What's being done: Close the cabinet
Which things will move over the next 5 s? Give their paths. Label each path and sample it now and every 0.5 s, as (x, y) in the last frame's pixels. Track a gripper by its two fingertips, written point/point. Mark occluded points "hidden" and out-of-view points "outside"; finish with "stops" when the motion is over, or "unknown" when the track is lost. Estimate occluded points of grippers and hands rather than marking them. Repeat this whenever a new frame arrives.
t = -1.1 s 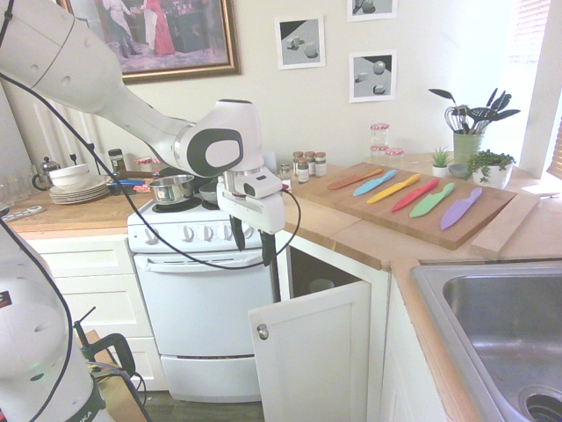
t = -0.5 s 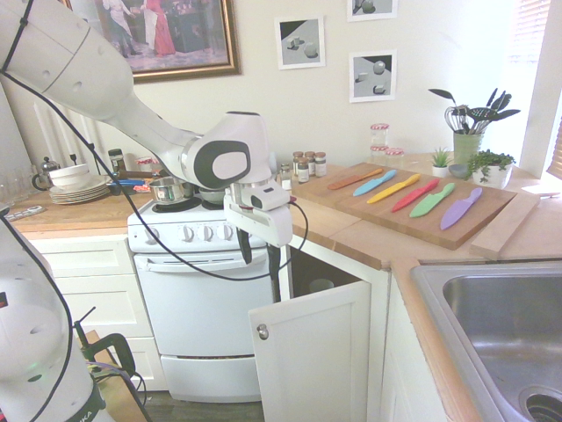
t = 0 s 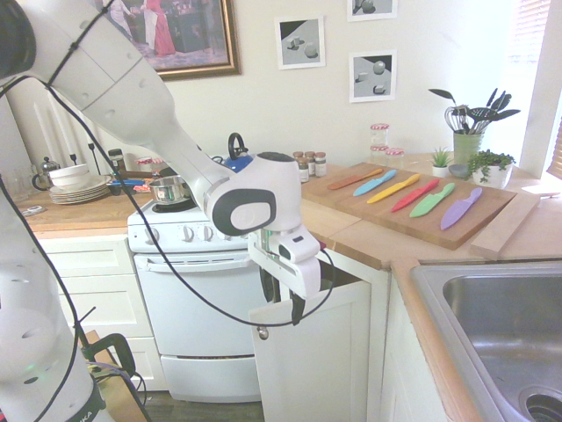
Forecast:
white cabinet door with silver knob: (313, 359) (313, 359) (313, 359) (313, 359) (313, 359) (313, 359) (313, 359) (313, 358) (312, 355) (312, 351) (320, 345)
robot gripper: (269, 302)/(295, 325) (282, 315)/(308, 340) (287, 319)/(313, 342) (293, 324)/(317, 343) (297, 328)/(317, 342) (299, 332)/(309, 338) (300, 333)/(303, 335) (291, 327)/(294, 328) (281, 316)/(285, 318) (277, 301)/(281, 302) (286, 281)/(290, 282)

